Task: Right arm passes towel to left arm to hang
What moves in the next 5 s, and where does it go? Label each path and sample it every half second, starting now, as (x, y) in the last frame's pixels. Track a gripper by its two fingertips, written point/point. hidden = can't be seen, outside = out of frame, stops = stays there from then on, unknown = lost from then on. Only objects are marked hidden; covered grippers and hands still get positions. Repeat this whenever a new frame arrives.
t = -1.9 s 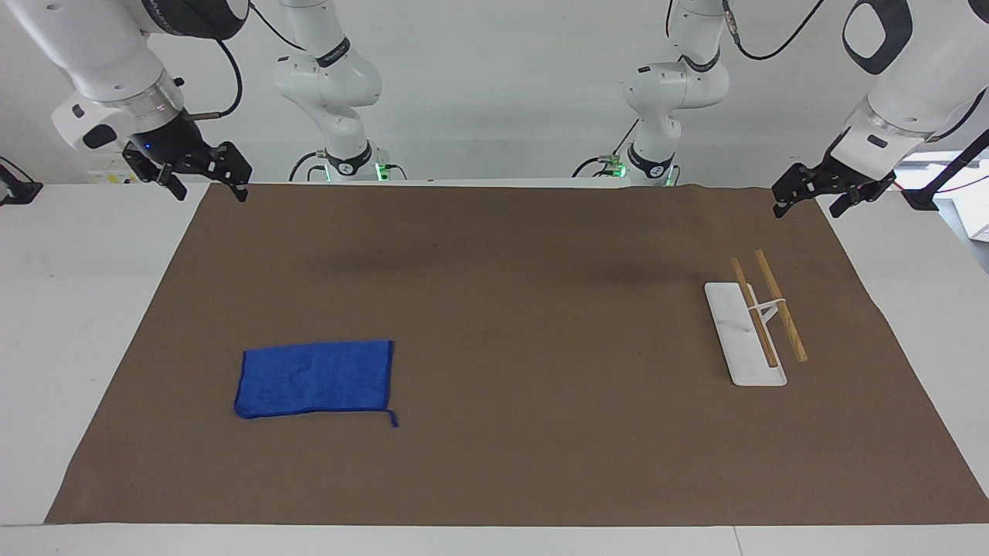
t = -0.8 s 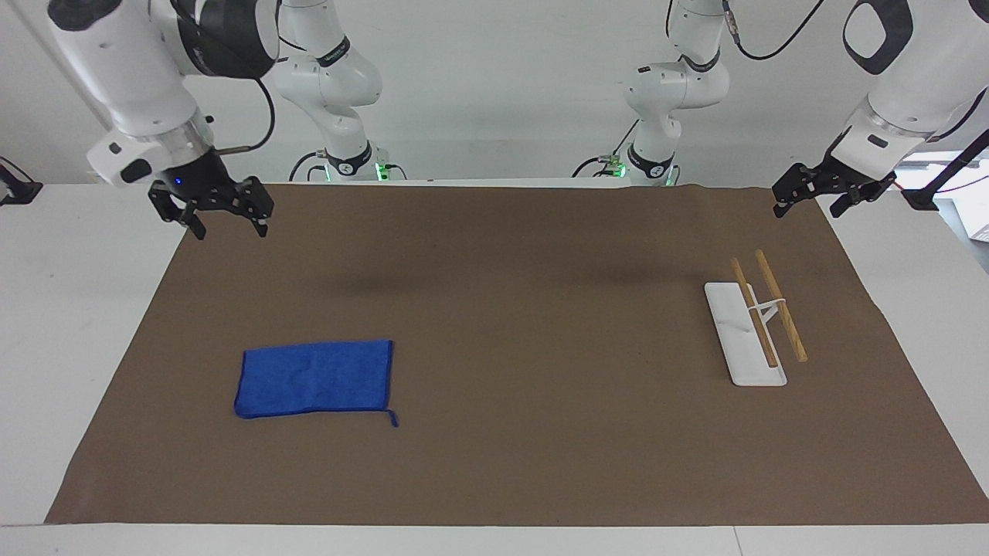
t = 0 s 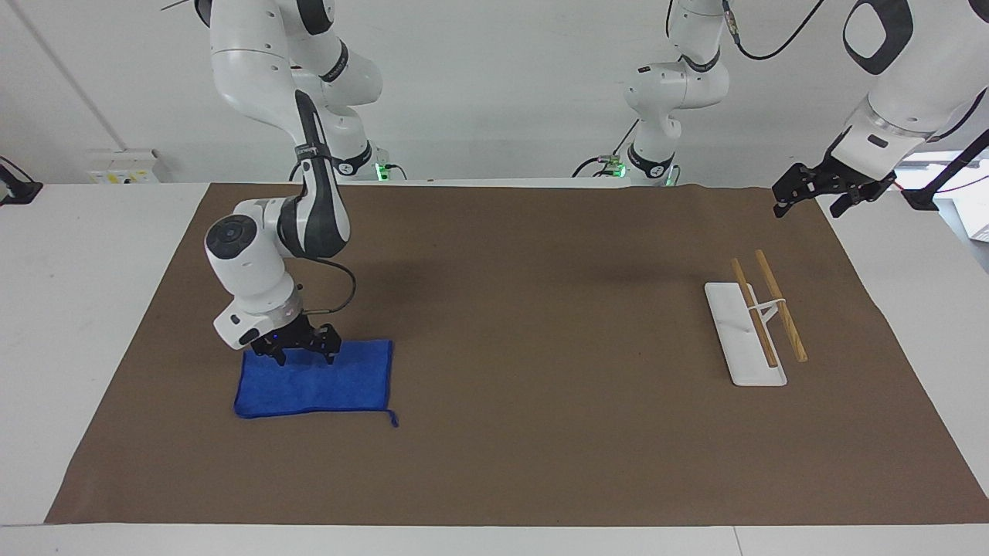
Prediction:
blue towel: (315, 378) (315, 378) (317, 376) (334, 355) (426, 315) (496, 294) (565, 274) (580, 273) stops
robot's left gripper: (781, 213)/(833, 212) (781, 213)/(833, 212) (781, 213)/(833, 212) (781, 213)/(833, 212) (769, 198)/(817, 194) (703, 254)/(729, 228) (692, 260)/(714, 233) (693, 260)/(714, 233) (692, 259)/(706, 229) (699, 267)/(709, 234) (634, 271)/(640, 243)
robot's right gripper: (285, 363)/(329, 361) (291, 365)/(333, 361) (310, 365)/(320, 364) (317, 347)/(321, 347) (419, 288)/(422, 288) (531, 257)/(533, 258) (563, 249)/(565, 251) (581, 247)/(583, 250) stops

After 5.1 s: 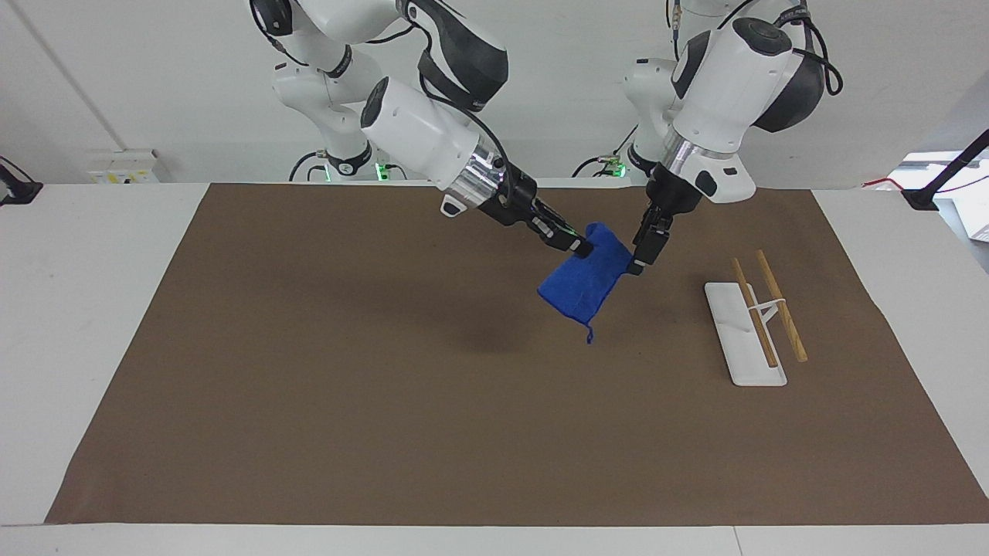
blue towel: (587, 275) (587, 275) (587, 275) (595, 301) (616, 296) (734, 302) (773, 303) (771, 308) (777, 308) (766, 309) (759, 310)
robot's left gripper: (635, 271)/(639, 246) (634, 279)/(637, 261) (634, 274)/(635, 273) (635, 274)/(635, 273) (669, 266)/(669, 265) (767, 269)/(767, 268) (856, 271)/(856, 270) (848, 283)/(848, 282) (856, 287)/(856, 286) (867, 290)/(866, 284) (853, 292)/(857, 265)
robot's right gripper: (585, 250)/(587, 252) (585, 250)/(587, 252) (585, 250)/(587, 252) (579, 243)/(590, 257) (462, 288)/(501, 299) (299, 301)/(353, 305) (255, 219)/(314, 229) (186, 168)/(250, 174) (183, 167)/(244, 172) (180, 173)/(241, 177) (184, 179)/(245, 182)

